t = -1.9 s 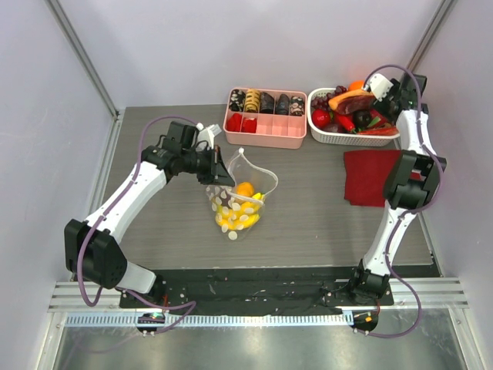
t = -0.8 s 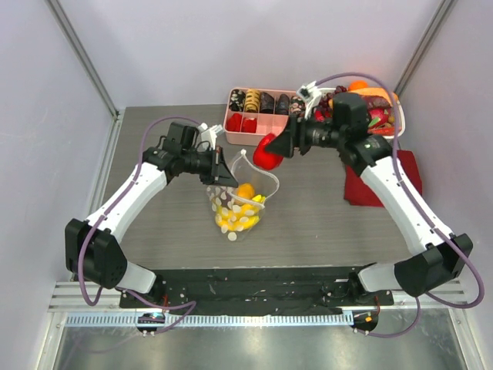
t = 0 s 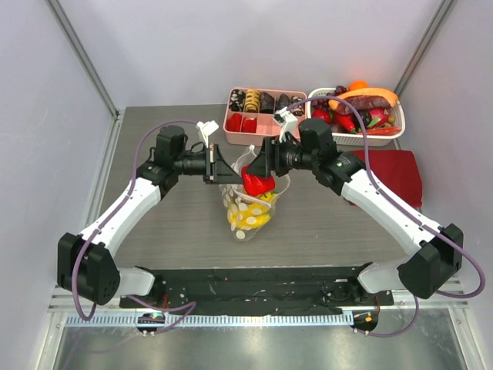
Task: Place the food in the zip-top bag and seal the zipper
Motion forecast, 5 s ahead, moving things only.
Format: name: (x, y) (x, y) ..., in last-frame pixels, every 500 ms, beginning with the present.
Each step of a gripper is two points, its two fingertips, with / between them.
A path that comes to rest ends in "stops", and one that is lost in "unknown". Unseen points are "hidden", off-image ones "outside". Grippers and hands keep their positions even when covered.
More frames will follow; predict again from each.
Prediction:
clear polka-dot zip-top bag: (253, 193) (248, 195) (247, 196) (243, 198) (253, 190) (254, 199) (249, 211) (244, 212) stops
red bell pepper: (258, 180) (260, 182) (260, 182) (257, 184) (249, 185) (245, 203) (241, 219) (238, 220) (242, 226) stops
yellow banana bunch: (250, 213) (245, 216) (242, 215) (240, 218) (265, 207) (269, 216) (262, 226) (260, 218) stops
orange fruit: (251, 197) (248, 200) (247, 200) (245, 202) (258, 188) (256, 198) (249, 213) (242, 213) stops
purple onion: (233, 194) (228, 196) (225, 196) (222, 199) hidden hidden (231, 205) (220, 217) (216, 225) (216, 222) (218, 220)
robot's left gripper: (244, 180)/(244, 180) (244, 179)/(244, 179) (242, 178)/(243, 178) (240, 181)/(240, 181) (236, 185)/(236, 185) (230, 206)/(230, 206) (227, 215)/(230, 217) (177, 174)/(187, 187) (191, 187)/(193, 208) (198, 207)/(203, 222) (208, 203)/(212, 220)
robot's right gripper: (246, 171)/(258, 167) (242, 175)/(261, 169) (281, 162)/(297, 156) (276, 182)/(283, 180) (277, 182)/(277, 182) (264, 188)/(264, 188) (257, 194)/(257, 194) (248, 187)/(248, 187) stops

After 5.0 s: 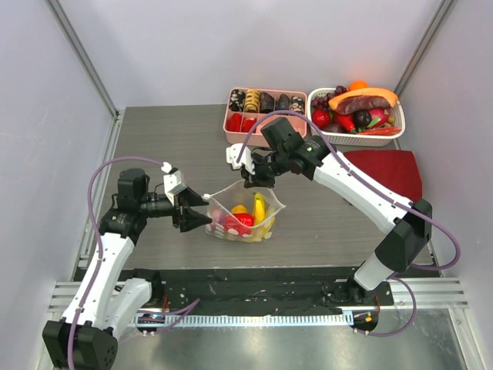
clear polka-dot zip-top bag: (243, 213) (242, 214) (242, 214) (239, 213) (237, 211) (234, 216) (231, 219) (229, 222) (227, 224) (227, 220) (232, 216)
red bell pepper: (239, 224) (239, 224) (239, 224) (240, 222) (240, 220) (238, 220) (237, 220) (235, 222) (234, 223) (233, 219) (235, 214)
yellow banana bunch: (260, 216) (258, 215) (258, 215) (252, 216) (246, 216) (243, 218) (241, 220) (238, 223) (237, 225) (238, 219) (245, 220)
orange fruit: (240, 213) (238, 214) (238, 214) (234, 216) (231, 217) (227, 217) (224, 218) (221, 220) (219, 222) (220, 220) (222, 226)
purple onion: (218, 220) (215, 222) (215, 222) (215, 229) (213, 234) (211, 236) (209, 238) (206, 240) (203, 241) (201, 234) (201, 224)
robot's left gripper: (209, 203)/(212, 219) (203, 207)/(206, 221) (203, 196)/(207, 214) (216, 209)/(217, 211) (215, 206)/(215, 206) (214, 206)/(214, 206) (215, 209)/(215, 209) (214, 209)/(214, 209) (213, 210)/(213, 211) (211, 207)/(211, 207) (209, 200)/(209, 200)
robot's right gripper: (245, 185)/(245, 185) (244, 186)/(244, 186) (243, 186)/(243, 186) (242, 186)/(242, 186) (235, 188)/(235, 159) (210, 203)/(208, 183) (207, 203)/(205, 193) (207, 201)/(207, 199) (218, 202)/(218, 200) (248, 194)/(248, 193) (284, 199)/(284, 197)

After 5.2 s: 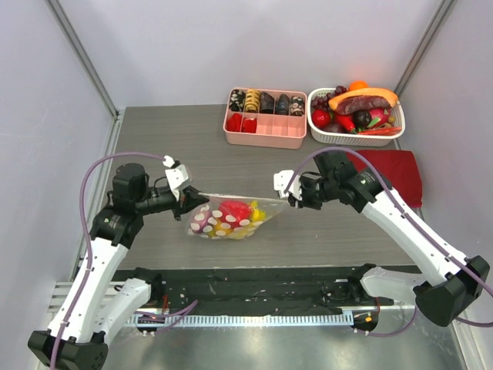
clear polka-dot zip-top bag: (233, 215) (230, 214) (226, 215) (229, 212) (232, 188) (232, 185) (222, 185) (215, 187) (200, 150) (190, 111) (192, 123)
red bell pepper: (235, 213) (232, 213) (228, 213) (229, 210) (229, 189) (234, 184) (225, 183) (222, 182) (204, 149) (191, 112) (192, 124)
yellow banana bunch: (247, 220) (242, 220) (237, 221) (238, 221) (234, 213) (232, 207) (220, 206) (215, 204) (193, 168) (178, 129) (176, 127)
orange fruit: (223, 228) (217, 225) (212, 224) (215, 222) (229, 205) (241, 191) (231, 193) (232, 192) (213, 161) (197, 125) (192, 124)
purple onion: (201, 220) (197, 217) (193, 216) (198, 211) (225, 169) (243, 166) hidden (243, 175) (226, 148) (212, 115) hidden
robot's left gripper: (208, 197)/(208, 197) (212, 195)/(212, 195) (215, 194)/(215, 194) (216, 188)/(217, 190) (192, 160)/(206, 166) (211, 173)/(226, 183) (214, 168)/(230, 179) (207, 174)/(207, 174) (180, 143)/(180, 143) (183, 90)/(183, 91) (190, 130)/(190, 130)
robot's right gripper: (292, 202)/(292, 200) (292, 212)/(293, 188) (246, 211)/(245, 187) (234, 196)/(234, 196) (234, 171)/(234, 171) (226, 163)/(227, 163) (224, 162)/(224, 162) (218, 155)/(227, 163) (250, 136)/(269, 146) (268, 134)/(284, 143) (271, 142)/(285, 152)

